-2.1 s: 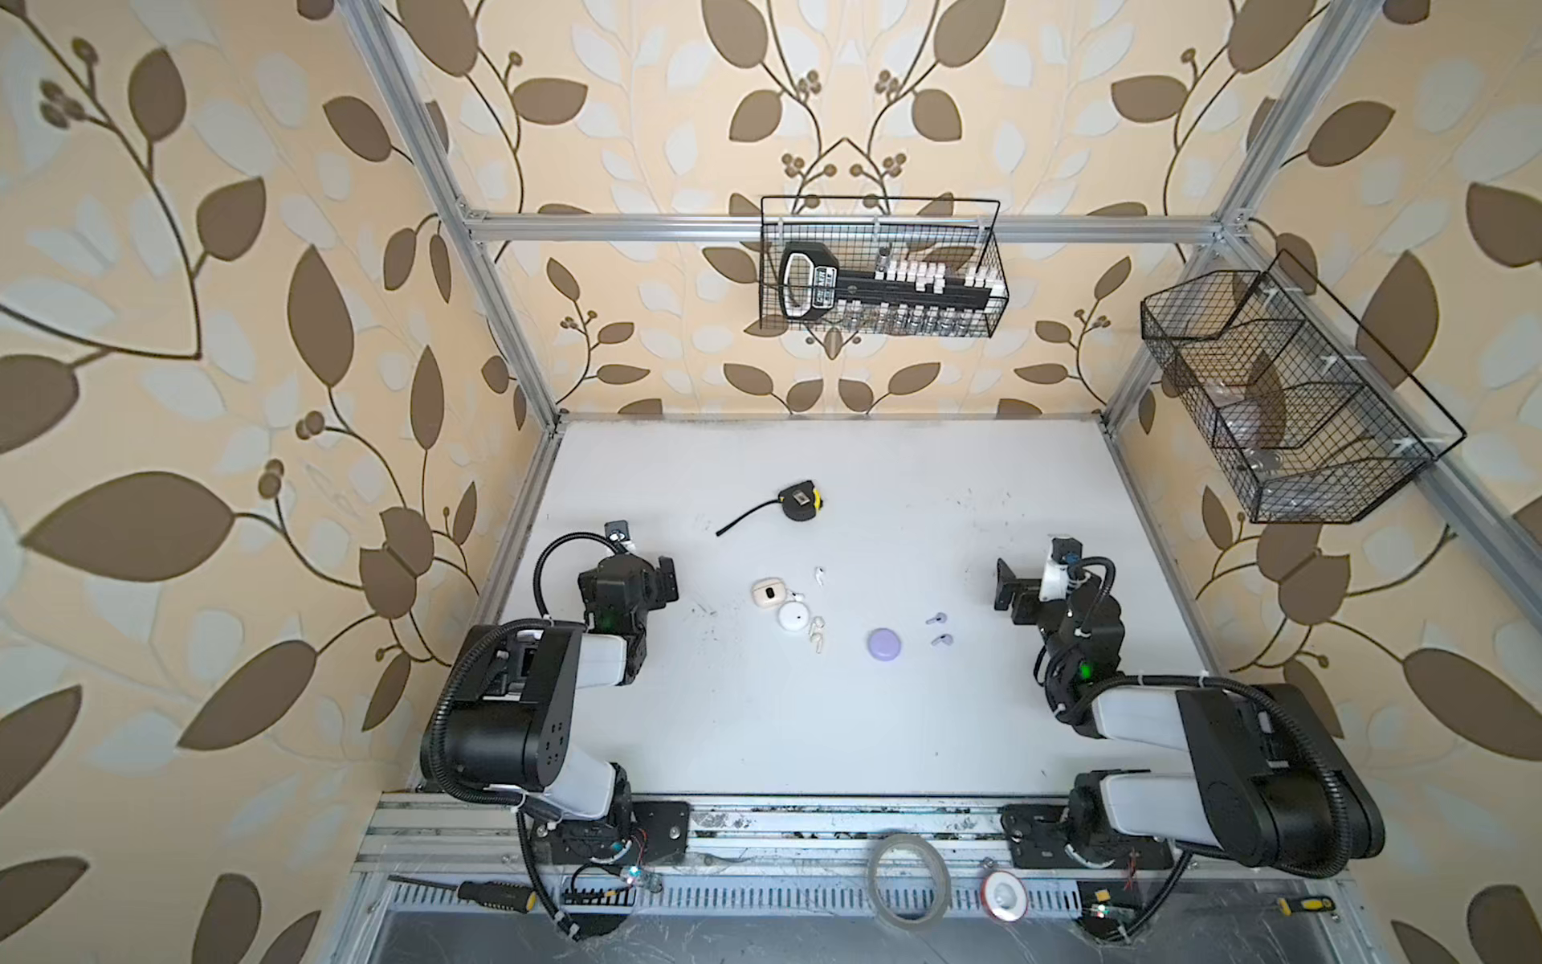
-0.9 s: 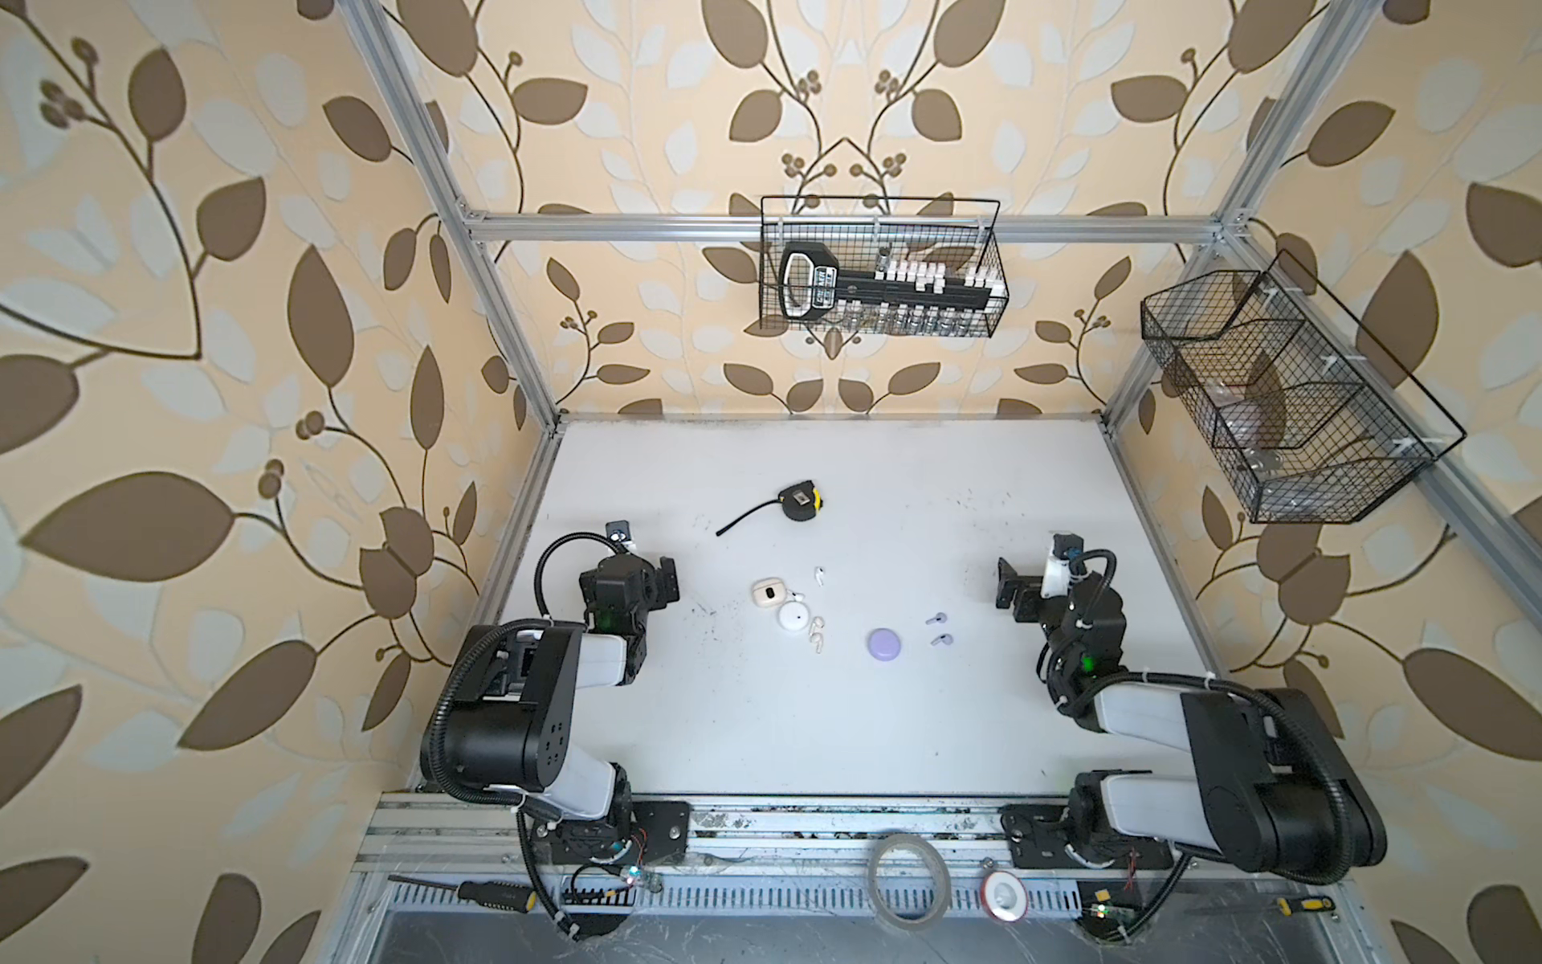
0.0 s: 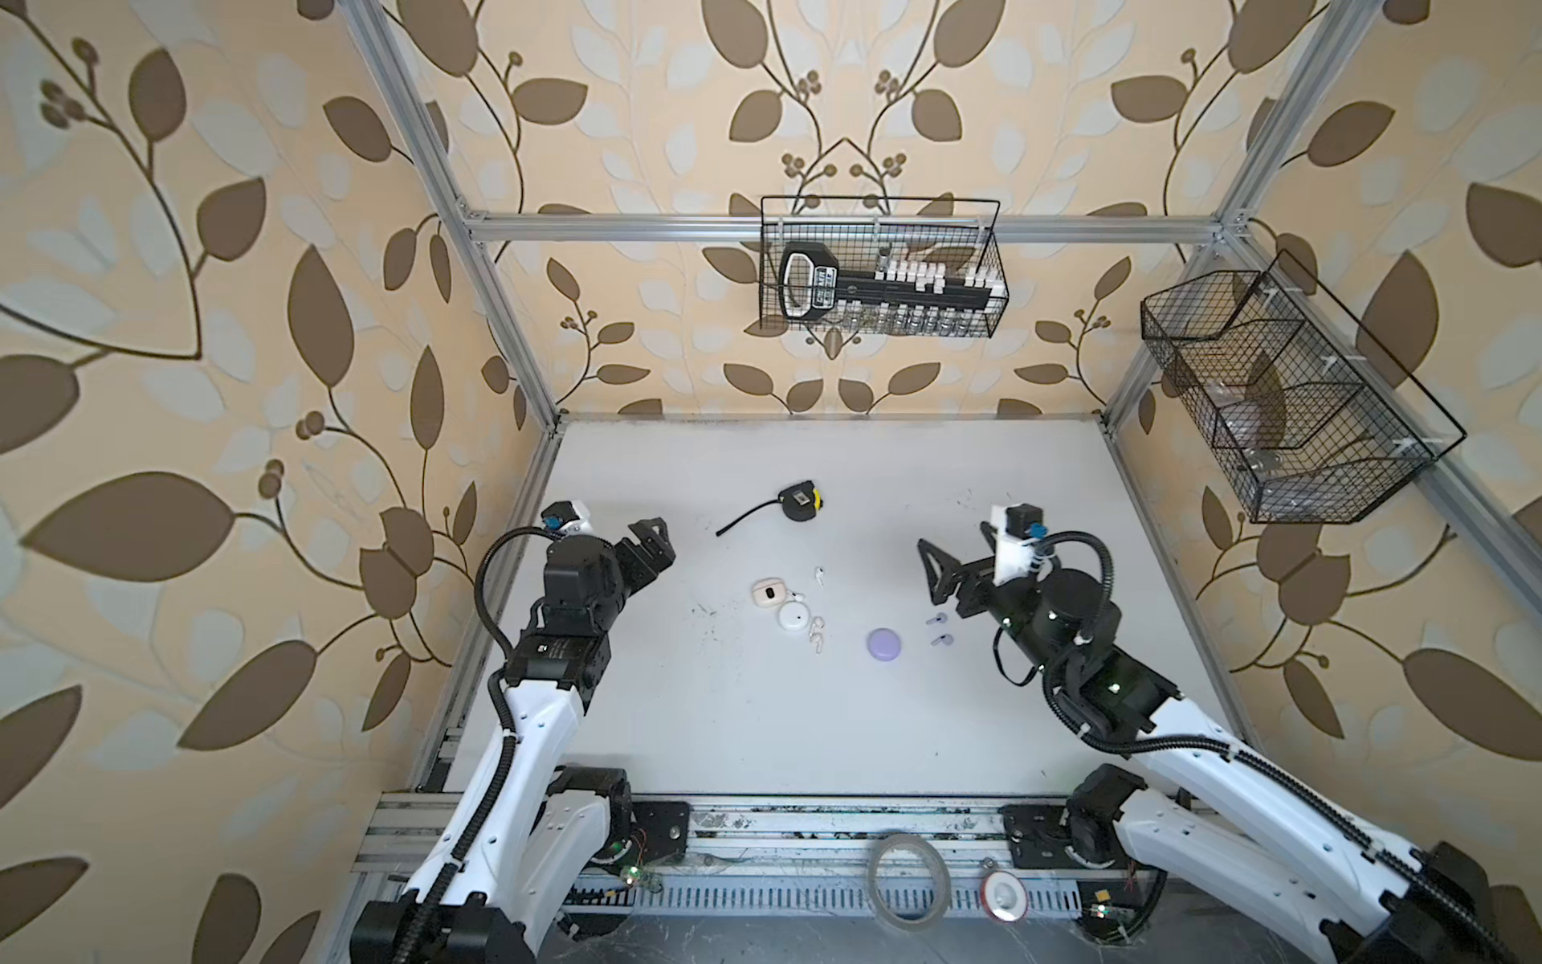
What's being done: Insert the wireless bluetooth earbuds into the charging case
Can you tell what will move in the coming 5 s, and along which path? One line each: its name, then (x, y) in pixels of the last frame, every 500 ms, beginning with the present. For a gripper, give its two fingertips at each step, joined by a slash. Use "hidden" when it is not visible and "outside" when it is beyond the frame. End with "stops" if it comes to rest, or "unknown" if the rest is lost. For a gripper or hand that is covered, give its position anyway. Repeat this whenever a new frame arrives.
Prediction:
cream earbud charging case: (769, 593) (769, 593) (769, 593) (769, 593) (769, 593) hidden hidden hidden hidden hidden (768, 553)
robot's left gripper: (613, 554)/(661, 521) (613, 554)/(663, 524) (610, 556)/(662, 527) (609, 556)/(662, 527) (606, 555)/(659, 526) (604, 556)/(657, 527) (599, 557)/(652, 527) (598, 558)/(651, 528) (591, 559)/(645, 528) (594, 562)/(648, 531) (662, 548)/(705, 532)
robot's right gripper: (918, 546)/(975, 528) (820, 571)/(837, 557) (791, 591)/(799, 584) (783, 601)/(793, 592) (767, 604)/(784, 588) (755, 618)/(768, 605) (749, 620)/(777, 593) (736, 608)/(762, 576) (740, 617)/(755, 591) (744, 614)/(755, 594) (756, 545)/(768, 515)

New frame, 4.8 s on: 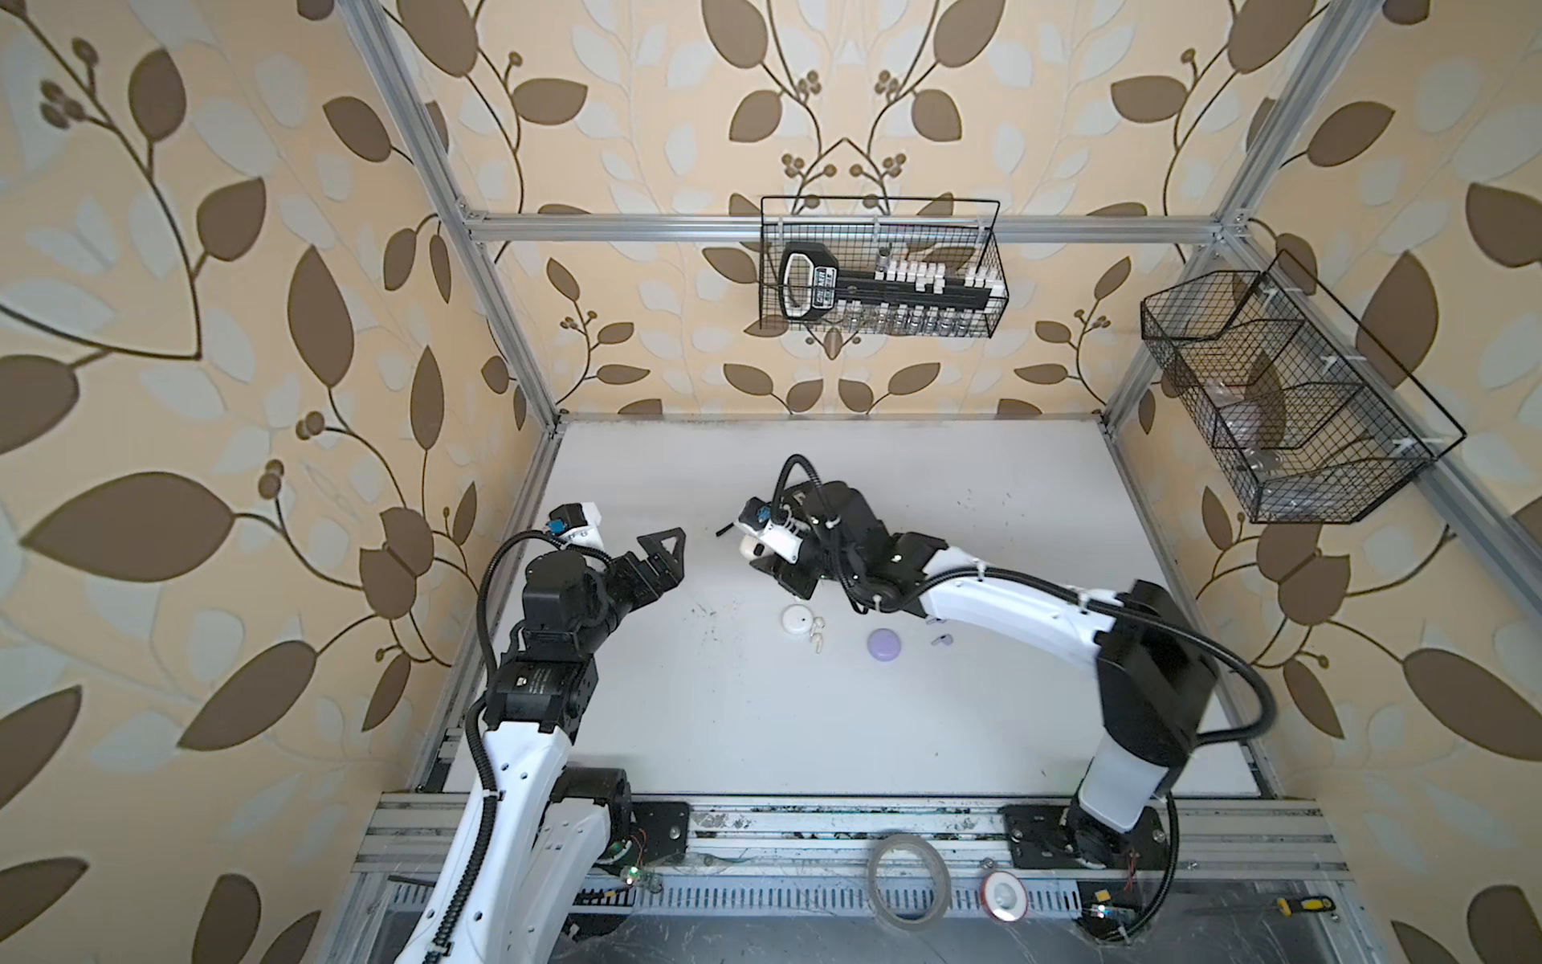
cream earbud charging case: (754, 547) (788, 561) (805, 564) (801, 576) (788, 580) (783, 576) (778, 578) (776, 578) (776, 582) (778, 610) (784, 642)
robot's left gripper: (635, 556)/(683, 533) (689, 533)/(720, 533) (774, 571)/(791, 597) (775, 574)/(790, 598) (774, 576)/(786, 597) (775, 577)/(786, 596) (776, 578)/(786, 595) (777, 579)/(785, 594) (779, 582)/(786, 594) (777, 614)/(783, 631) (788, 638)/(791, 658)
robot's right gripper: (754, 559)/(766, 535) (786, 574)/(796, 544) (804, 579)/(816, 549) (799, 591)/(811, 560) (783, 600)/(792, 569) (779, 592)/(789, 561) (774, 597)/(784, 565) (771, 598)/(781, 566) (765, 609)/(781, 558) (829, 658)/(853, 598) (785, 662)/(798, 616)

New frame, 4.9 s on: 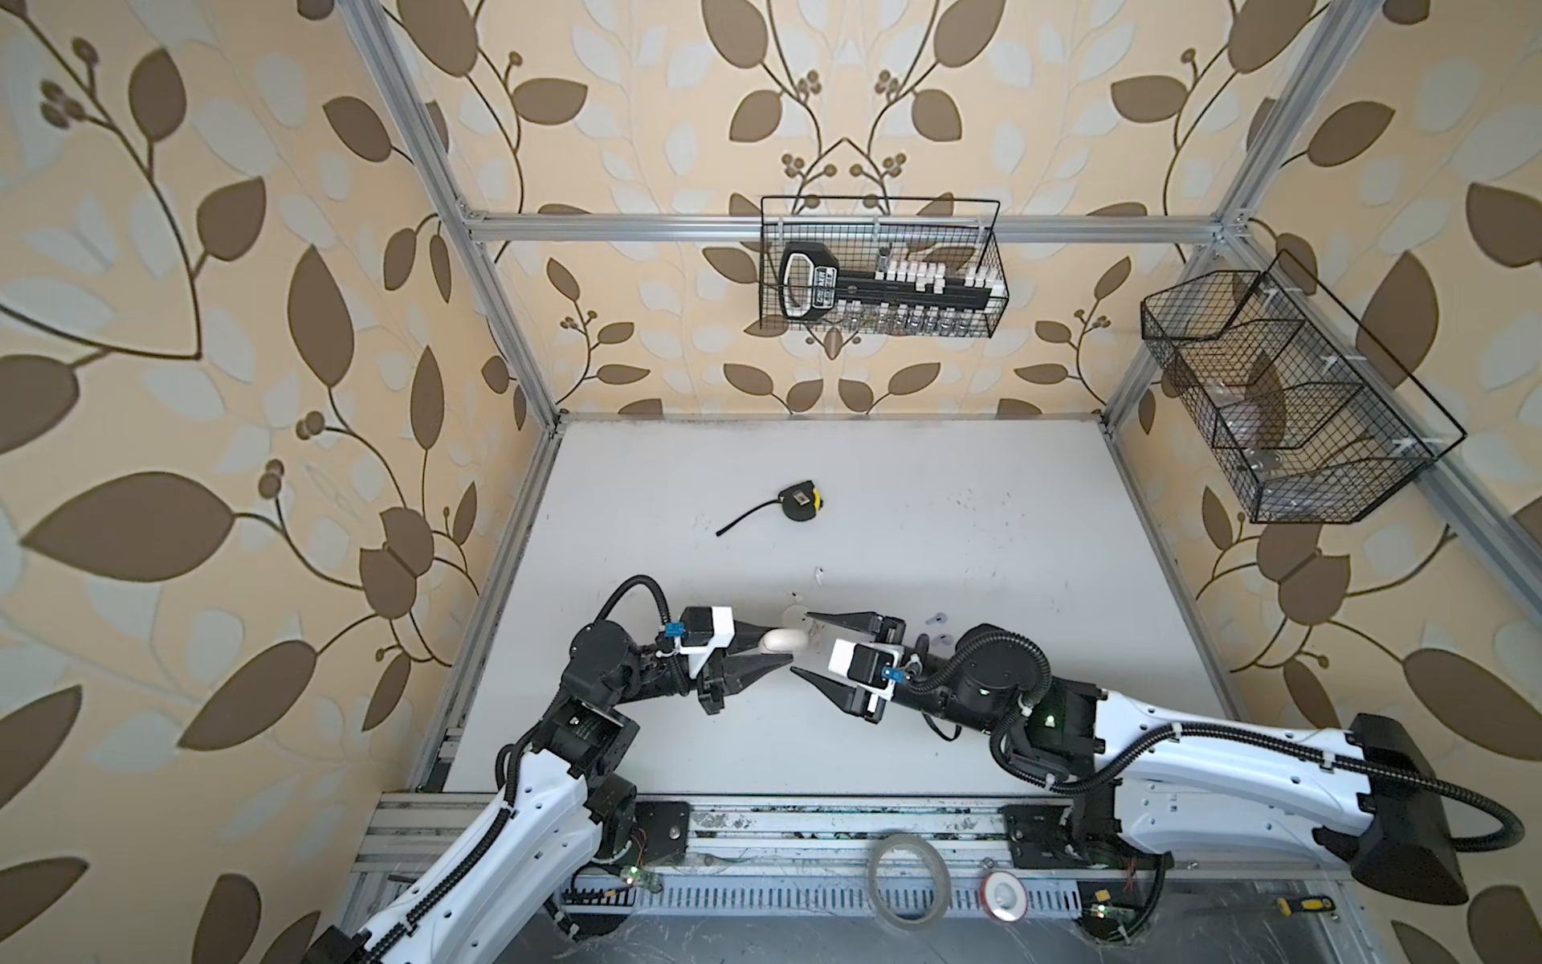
cream earbud charging case: (783, 641) (785, 646) (785, 648) (773, 619) (762, 589) (753, 572) (744, 598) stops
robot's left gripper: (787, 635)/(790, 655) (787, 641)/(790, 661) (788, 651)/(790, 672) (783, 619)/(788, 638) (766, 608)/(773, 621) (757, 564)/(766, 576) (748, 602)/(757, 617) stops
robot's right gripper: (792, 667)/(806, 618) (776, 651)/(787, 615) (784, 625)/(797, 592) (845, 516)/(870, 494) (879, 612)/(902, 599) (874, 567)/(898, 560) (807, 628)/(828, 618) (801, 641)/(822, 630) (805, 646)/(826, 635) (810, 646)/(827, 636) (819, 648)/(835, 639)

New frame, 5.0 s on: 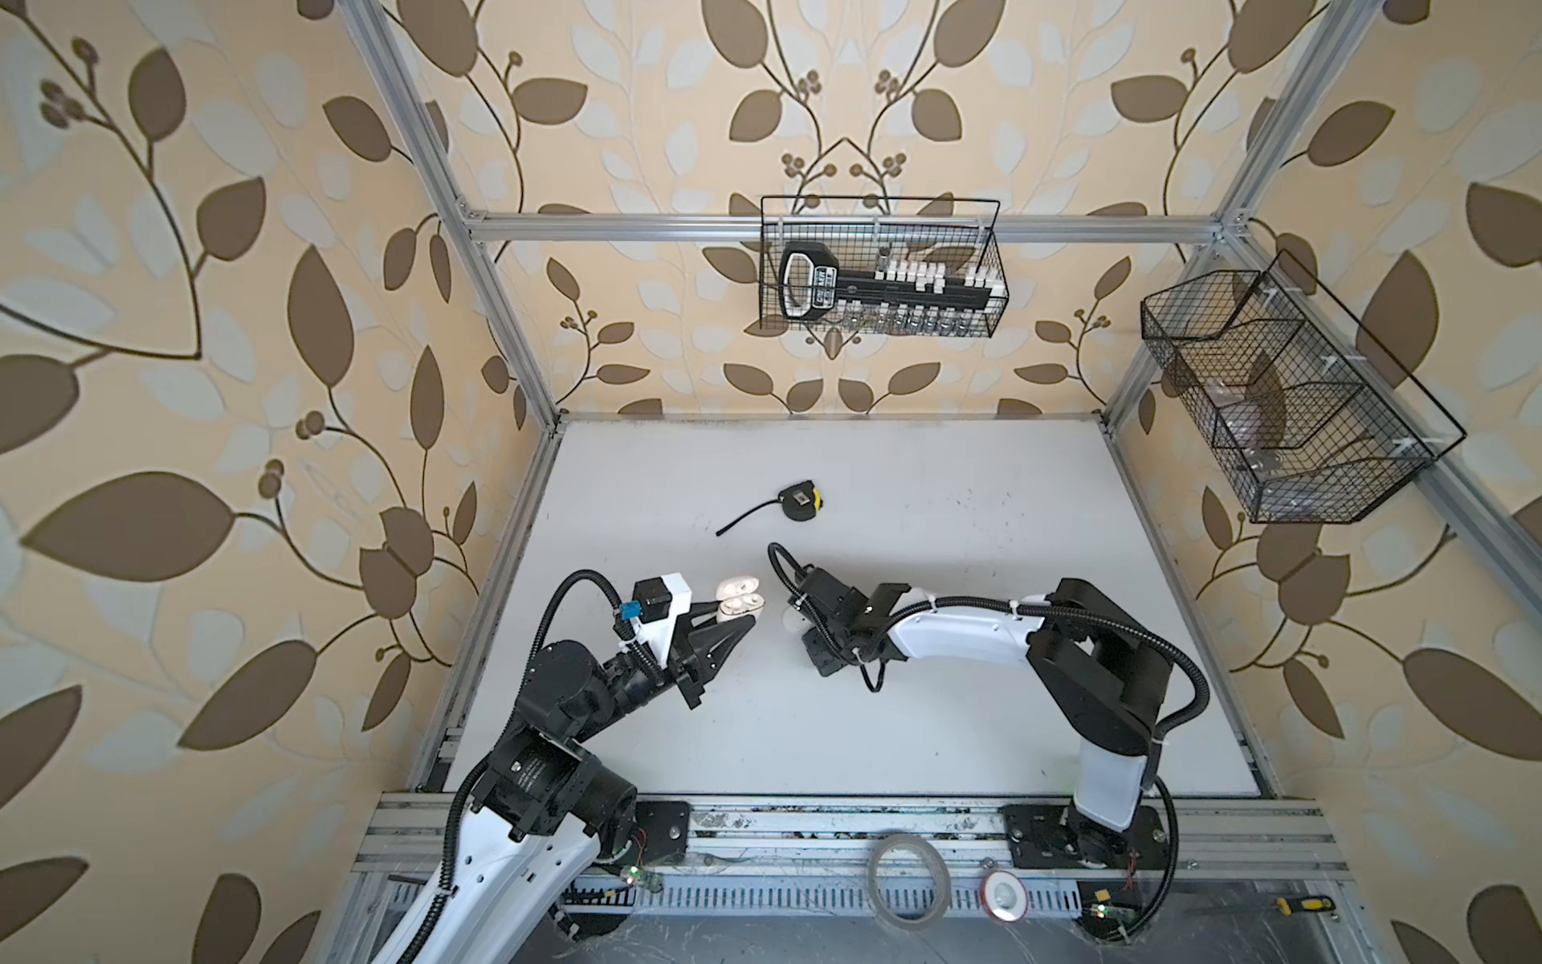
cream earbud charging case: (740, 598) (738, 599) (737, 600) (737, 600) (736, 602) (733, 604) (734, 605) (735, 610) (735, 618) (736, 625) (737, 633)
cream earbud: hidden hidden hidden hidden hidden (838, 566) (818, 568) (782, 594) (761, 616) stops
robot's left gripper: (742, 603)/(752, 617) (741, 604)/(751, 619) (741, 605)/(751, 619) (741, 605)/(751, 620) (741, 606)/(751, 621) (738, 610)/(748, 625) (741, 609)/(750, 626) (740, 615)/(748, 632) (742, 622)/(750, 640) (745, 630)/(752, 650) (746, 636)/(752, 656)
robot's right gripper: (820, 649)/(836, 639) (810, 654)/(828, 643) (810, 643)/(824, 636) (811, 641)/(820, 637) (821, 633)/(828, 629) (824, 582)/(832, 579) (830, 555)/(837, 550) (768, 613)/(774, 604) (756, 616)/(762, 607) (751, 622)/(756, 614) (753, 628)/(759, 620)

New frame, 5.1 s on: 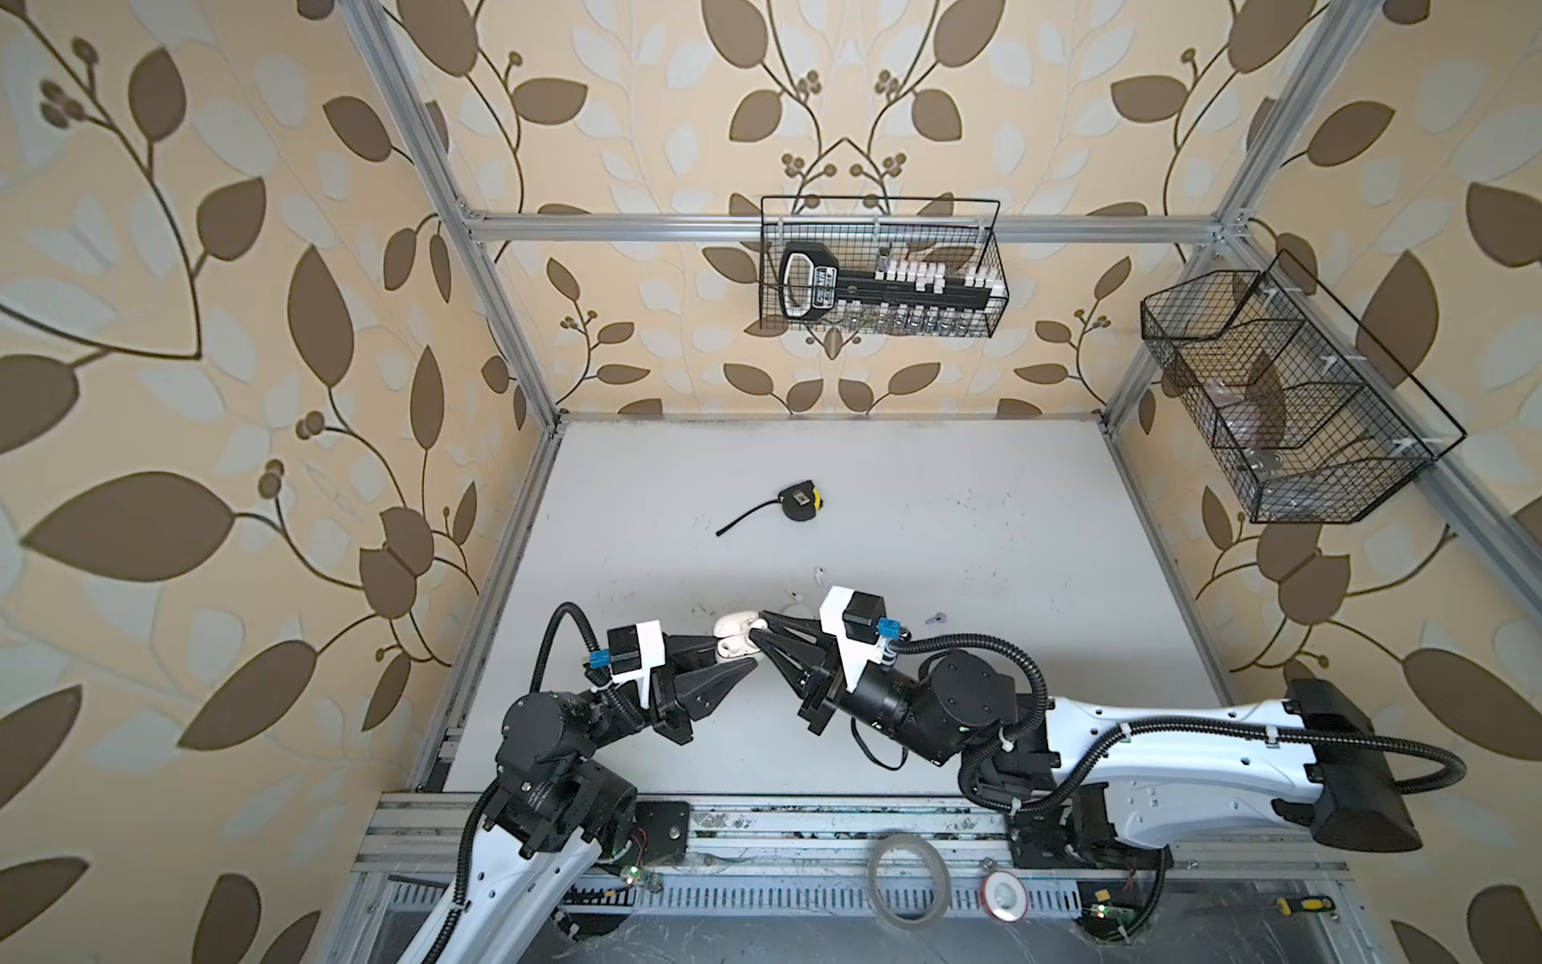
robot's right gripper: (754, 630)/(759, 622) (756, 633)/(762, 625) (755, 643)/(760, 634) (753, 646)/(759, 637) (756, 653)/(761, 645) (740, 684)/(761, 648) (781, 667)/(795, 639) (763, 655)/(771, 638) (753, 650)/(757, 643) (765, 661)/(772, 649) (851, 584)/(866, 581)

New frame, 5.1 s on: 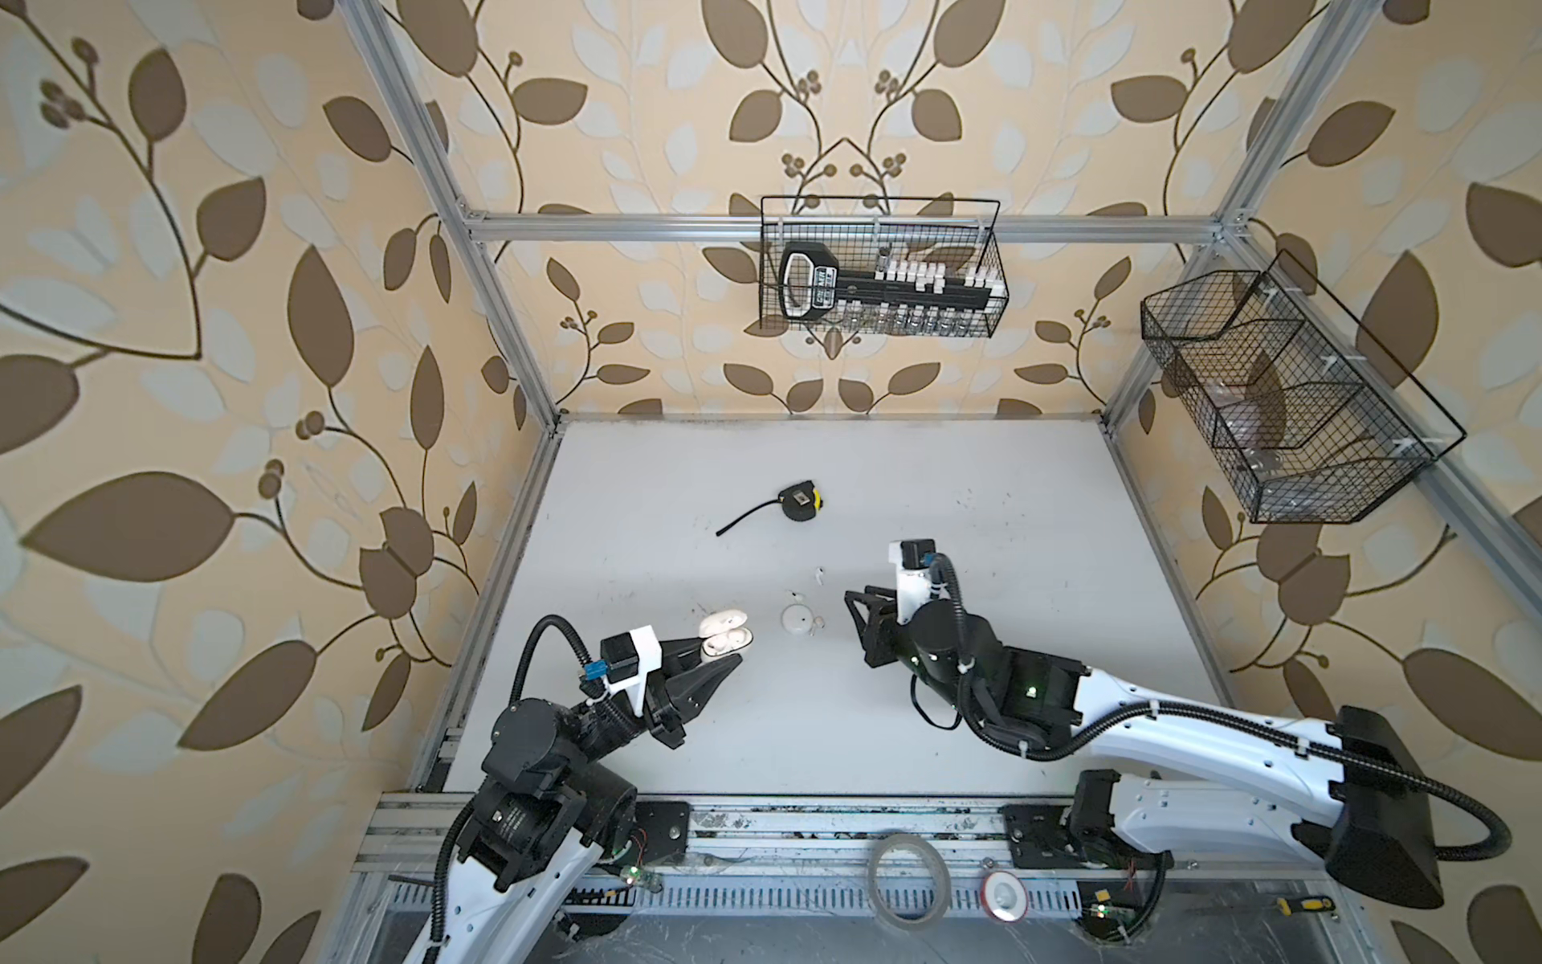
robot's right gripper: (848, 596)/(866, 592) (813, 629)/(833, 624) (802, 631)/(827, 622) (810, 633)/(832, 626) (814, 629)/(831, 623) (822, 629)/(839, 624) (818, 625)/(839, 619) (815, 620)/(834, 615) stops

